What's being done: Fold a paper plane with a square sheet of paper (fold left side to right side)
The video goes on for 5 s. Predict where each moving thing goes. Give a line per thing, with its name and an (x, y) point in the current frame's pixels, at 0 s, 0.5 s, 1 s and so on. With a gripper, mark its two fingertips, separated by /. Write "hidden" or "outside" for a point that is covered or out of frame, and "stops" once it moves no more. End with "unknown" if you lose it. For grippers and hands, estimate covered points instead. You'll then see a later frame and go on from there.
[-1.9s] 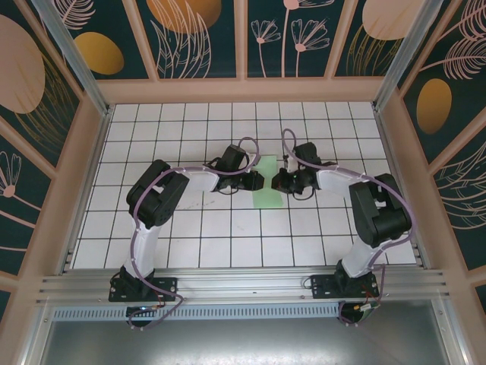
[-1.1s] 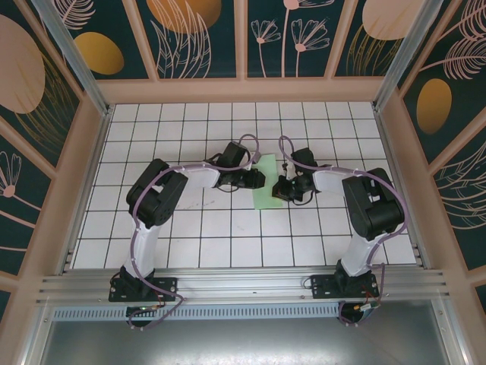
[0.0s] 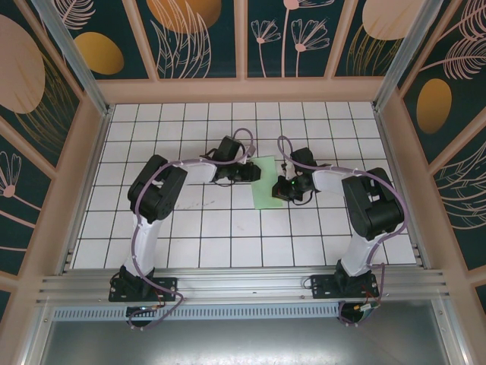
robot's left gripper: (256, 176)/(259, 176) (246, 158)/(249, 158) (245, 159)/(248, 159) (256, 175)/(259, 175) (254, 171)/(258, 171) (258, 164)/(262, 164) (255, 151)/(260, 151) (235, 148)/(241, 148) (249, 174)/(254, 173) (256, 174)/(259, 174) (255, 176)/(258, 175)
robot's right gripper: (273, 196)/(274, 197) (273, 196)/(274, 197) (273, 196)/(274, 197) (273, 196)/(274, 197) (273, 196)/(274, 197) (273, 194)/(274, 194) (273, 193)/(274, 194) (274, 194)/(277, 195) (279, 171)/(289, 175) (279, 176)/(290, 180) (279, 183)/(290, 188)

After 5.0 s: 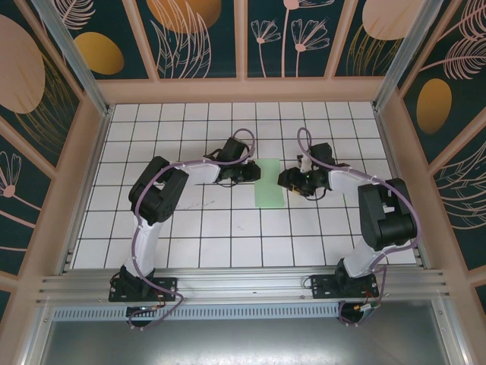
robot's left gripper: (255, 176)/(258, 175) (255, 176)/(258, 175) (252, 175)/(258, 175) (252, 171)/(264, 174) (269, 193)/(286, 203) (268, 193)/(288, 206) (266, 192)/(282, 204) (273, 195)/(278, 199) (277, 196)/(277, 196) (271, 192)/(271, 192) (265, 190)/(265, 190)
robot's right gripper: (279, 183)/(289, 189) (276, 189)/(284, 195) (273, 185)/(280, 191) (269, 173)/(275, 178) (269, 171)/(274, 176) (269, 172)/(273, 177) (269, 172)/(273, 177) (269, 173)/(274, 177) (270, 170)/(275, 175) (286, 150)/(295, 156) (281, 192)/(282, 192)

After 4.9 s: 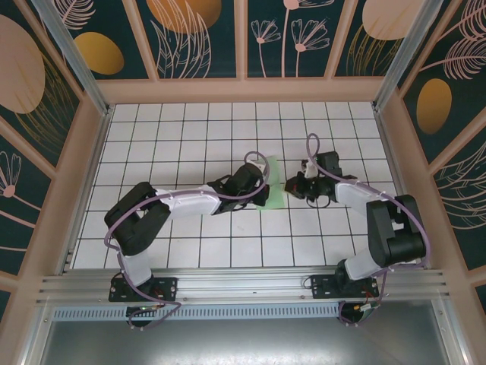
robot's left gripper: (266, 191)/(266, 191) (262, 189)/(262, 189) (259, 185)/(259, 185) stops
robot's right gripper: (284, 189)/(284, 189) (280, 203)/(280, 203) (280, 203)/(280, 203) (280, 203)/(280, 203) (280, 203)/(280, 203) (280, 203)/(280, 203) (280, 203)/(280, 203) (281, 187)/(282, 187) (269, 181)/(269, 181) (266, 183)/(266, 183) (269, 187)/(269, 187)

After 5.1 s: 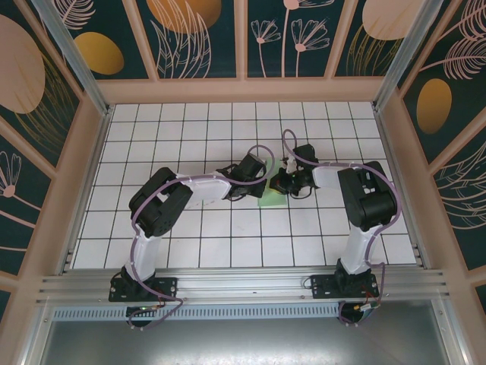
robot's left gripper: (259, 186)/(259, 186) (254, 183)/(258, 184) (268, 194)/(269, 194) (266, 200)/(267, 200) stops
robot's right gripper: (269, 188)/(270, 188) (270, 188)/(270, 188) (269, 188)/(270, 188) (269, 188)/(270, 188) (269, 188)/(270, 188) (270, 183)/(270, 183) (266, 191)/(266, 191) (267, 193)/(267, 193) (270, 189)/(270, 189) (277, 183)/(277, 183) (285, 175)/(286, 175)

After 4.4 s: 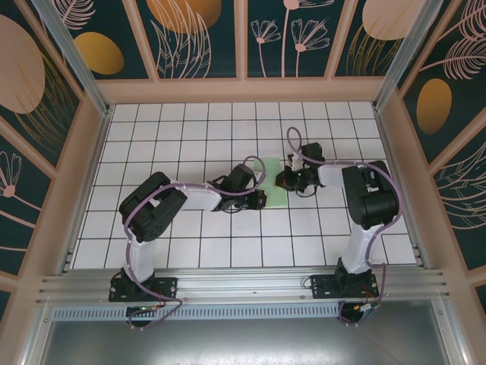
robot's left gripper: (264, 202)/(264, 202) (264, 202)/(264, 202) (264, 203)/(264, 203) (264, 202)/(264, 202) (272, 194)/(272, 194) (268, 200)/(268, 200) (265, 204)/(265, 204) (259, 208)/(259, 208) (246, 196)/(249, 195) (257, 183)/(263, 182) (261, 184)/(262, 184)
robot's right gripper: (276, 184)/(276, 184) (283, 177)/(284, 177) (280, 180)/(280, 180) (272, 186)/(272, 186) (271, 186)/(272, 186) (271, 186)/(272, 187) (271, 187)/(271, 187) (271, 187)/(271, 187) (270, 181)/(273, 182) (280, 175)/(290, 180) (281, 175)/(291, 180)

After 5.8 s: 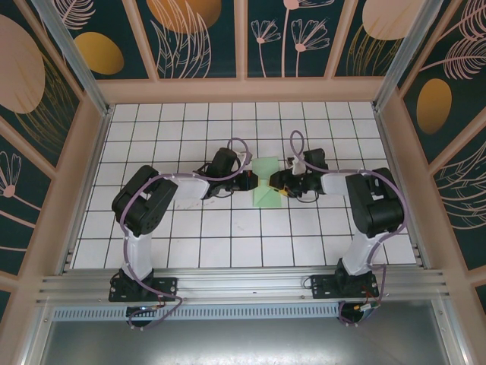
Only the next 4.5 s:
green paper sheet: (267, 182) (265, 159) (263, 135) (260, 121) (255, 121) (251, 122) (240, 148) (230, 174) (230, 187) (237, 190)
robot's left gripper: (258, 182)/(258, 182) (253, 178)/(256, 178) (219, 155)/(236, 153) (235, 142)/(242, 143) (239, 138)/(240, 140) (241, 141)/(241, 141) (244, 156)/(244, 156) (225, 189)/(225, 189) (232, 203)/(232, 203) (244, 200)/(247, 201)
robot's right gripper: (268, 184)/(275, 189) (267, 181)/(267, 182) (271, 148)/(271, 148) (259, 127)/(259, 127) (255, 125)/(255, 125) (256, 130)/(257, 129) (310, 127)/(331, 132) (327, 139)/(354, 148) (326, 142)/(353, 151) (322, 146)/(348, 154)

